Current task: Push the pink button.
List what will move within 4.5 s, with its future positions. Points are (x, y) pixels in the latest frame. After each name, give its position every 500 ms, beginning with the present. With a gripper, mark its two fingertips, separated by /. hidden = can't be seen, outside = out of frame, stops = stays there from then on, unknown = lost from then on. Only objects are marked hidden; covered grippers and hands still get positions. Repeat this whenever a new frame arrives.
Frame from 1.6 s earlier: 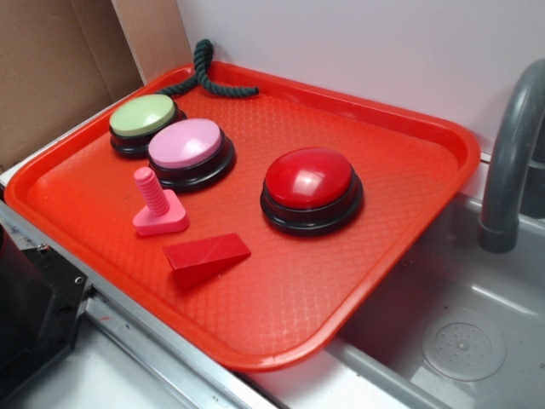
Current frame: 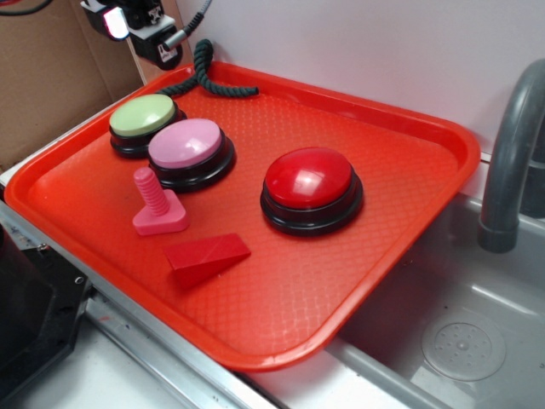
robot's right gripper: (129, 36)/(169, 58) (128, 36)/(169, 58) (130, 42)/(172, 62) (138, 101)/(197, 105) (161, 133)/(223, 131) (164, 144)/(226, 137) (119, 112)/(184, 113) (93, 86)/(156, 93) (75, 61)/(137, 72) (71, 48)/(132, 60)

